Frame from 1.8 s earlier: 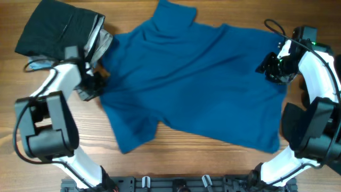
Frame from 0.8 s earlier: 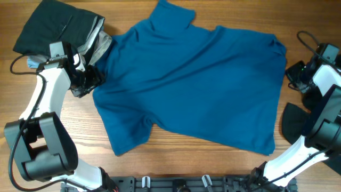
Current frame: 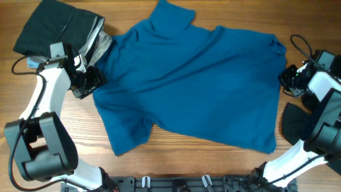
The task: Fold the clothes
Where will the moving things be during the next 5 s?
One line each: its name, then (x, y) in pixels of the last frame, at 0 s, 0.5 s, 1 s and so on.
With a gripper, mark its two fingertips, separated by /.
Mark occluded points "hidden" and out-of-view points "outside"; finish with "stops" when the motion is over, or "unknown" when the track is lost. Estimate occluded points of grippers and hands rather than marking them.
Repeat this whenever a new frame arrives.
blue T-shirt: (189, 81) (190, 81) (191, 80) (192, 80) (192, 80) (192, 80) (192, 80) (192, 80) (181, 72) (165, 73) (173, 74)
robot's left gripper: (93, 90)/(106, 81) (96, 84)/(109, 76) (95, 82)/(109, 78) (107, 85)/(117, 84) (110, 85)/(110, 85) (110, 85)/(110, 85) (110, 85)/(110, 85) (110, 85)/(110, 85) (91, 71)/(91, 71) (47, 55)/(47, 55) (30, 48)/(30, 48)
robot's right gripper: (281, 80)/(281, 81) (282, 61)/(294, 73) (284, 66)/(294, 80) (279, 73)/(289, 87) (281, 82)/(291, 94) (274, 92)/(287, 106) (274, 95)/(284, 104) (278, 101)/(278, 101) (290, 77)/(290, 77) (305, 58)/(305, 58) (318, 61)/(319, 61)

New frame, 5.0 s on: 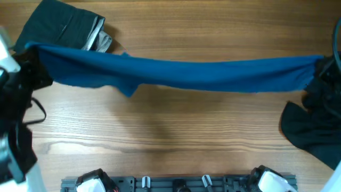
blue T-shirt: (173, 74) (171, 96) (169, 106) (188, 93) (196, 81) (196, 78) (197, 78) (206, 79) stops
robot's left gripper: (30, 48)/(30, 48) (17, 65)/(17, 65) (4, 78)/(5, 78) (90, 29)/(90, 29) (120, 24)/(131, 23) (103, 34)/(118, 31) (124, 54)/(129, 54) (110, 67)/(122, 65) (112, 72)/(124, 69) (108, 72)/(122, 69) (107, 77)/(122, 74)
robot's right gripper: (318, 61)/(319, 61) (327, 79)/(327, 79) (325, 98)/(325, 98) (308, 60)/(309, 61) (272, 37)/(282, 44) (282, 64)/(290, 72) (279, 81)/(279, 81) (293, 85)/(297, 90) (318, 88)/(320, 91) (321, 117)/(321, 117) (340, 88)/outside

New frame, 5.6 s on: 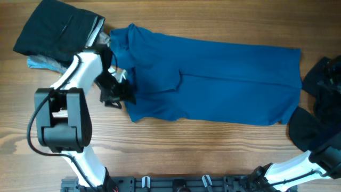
robot's left gripper: (122, 107)/(135, 104) (136, 113)/(136, 113) (134, 79)/(134, 79) (138, 95)/(138, 95) (129, 102)/(142, 98) (136, 107)/(137, 107) (141, 79)/(146, 78) (141, 88)/(149, 87) (139, 103)/(152, 104) (138, 101)/(150, 102) (144, 99)/(146, 99)

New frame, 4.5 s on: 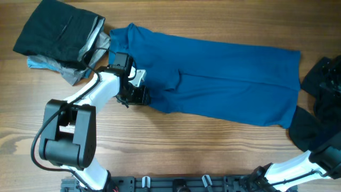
robot's left gripper: (138, 101)/(150, 102) (144, 99)/(146, 99) (141, 101)/(141, 101) (148, 70)/(152, 70) (146, 78)/(153, 78) (147, 89)/(160, 91) (162, 91)/(165, 91) (164, 81)/(165, 82) (157, 72)/(157, 72) (165, 70)/(165, 70) (161, 69)/(166, 69)

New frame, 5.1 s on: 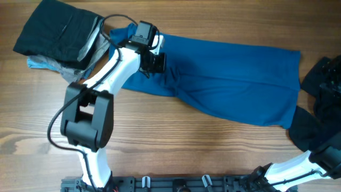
robot's left gripper: (159, 66)/(166, 67) (159, 75)/(167, 75) (165, 71)/(171, 71) (162, 77)/(162, 77) (146, 83)/(146, 83) (143, 84)/(143, 84) (134, 77)/(134, 77) stops
robot's right gripper: (315, 71)/(323, 84) (315, 71)/(323, 84) (315, 71)/(323, 84) (314, 72)/(322, 85) (312, 77)/(321, 92) (289, 111)/(293, 118) (288, 117)/(288, 119) (288, 116)/(292, 125) (281, 121)/(285, 132) (286, 118)/(291, 130) (282, 126)/(286, 138)

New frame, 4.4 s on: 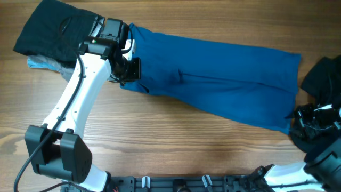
blue T-shirt: (210, 75) (210, 74) (210, 73) (209, 71) (207, 68) (205, 66) (204, 65) stops
robot's left gripper: (134, 76)/(134, 76) (134, 77)/(134, 77) (133, 79)/(133, 79) (133, 82)/(133, 82) (139, 47)/(139, 47) (146, 36)/(146, 36) (143, 36)/(152, 37) (152, 57)/(153, 57) (132, 64)/(143, 64) (125, 66)/(142, 65) (125, 66)/(142, 66)
robot's right gripper: (286, 118)/(290, 129) (282, 127)/(286, 137) (286, 132)/(286, 132) (315, 97)/(315, 98) (315, 81)/(315, 82) (307, 72)/(308, 75) (298, 49)/(302, 58) (270, 70)/(270, 70) (268, 65)/(273, 71) (285, 68)/(299, 79) (286, 68)/(299, 75)

